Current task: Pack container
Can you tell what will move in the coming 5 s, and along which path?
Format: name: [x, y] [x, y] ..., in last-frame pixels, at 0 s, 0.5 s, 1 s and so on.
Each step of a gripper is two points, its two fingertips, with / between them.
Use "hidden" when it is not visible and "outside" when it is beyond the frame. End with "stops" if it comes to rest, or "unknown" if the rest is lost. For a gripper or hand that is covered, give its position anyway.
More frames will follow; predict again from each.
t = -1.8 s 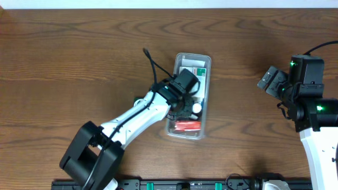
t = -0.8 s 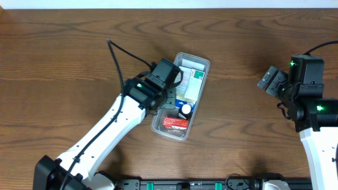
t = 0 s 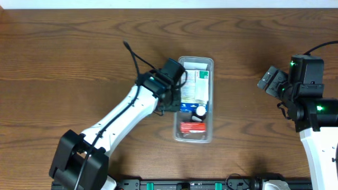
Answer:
dark green box with white ring: hidden [141, 106] [141, 106] [141, 106] [141, 106] hidden hidden hidden [190, 94] stops
robot's left gripper: [167, 106]/[173, 105] [152, 104]/[168, 103] [126, 101]/[151, 100] [131, 108]/[149, 108] [132, 104]/[147, 103] [169, 96]/[186, 97] [185, 84]/[201, 85] [177, 87]/[203, 89] [144, 83]/[172, 81] [85, 90]/[114, 79] [78, 93]/[107, 82]

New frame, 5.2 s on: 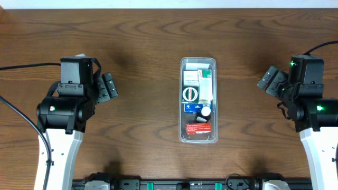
robot's left gripper: [78, 93]/[107, 82] [78, 93]/[107, 82] [78, 93]/[107, 82] [78, 93]/[106, 82] [78, 93]/[107, 82] [78, 93]/[107, 82] [78, 93]/[107, 82] [66, 97]/[96, 83] [72, 120]/[100, 109] [82, 126]/[108, 117] [80, 125]/[106, 115]
robot's right gripper: [267, 74]/[294, 89] [267, 74]/[294, 89] [275, 80]/[305, 94] [269, 116]/[300, 126] [261, 125]/[289, 134] [258, 127]/[285, 135] stops

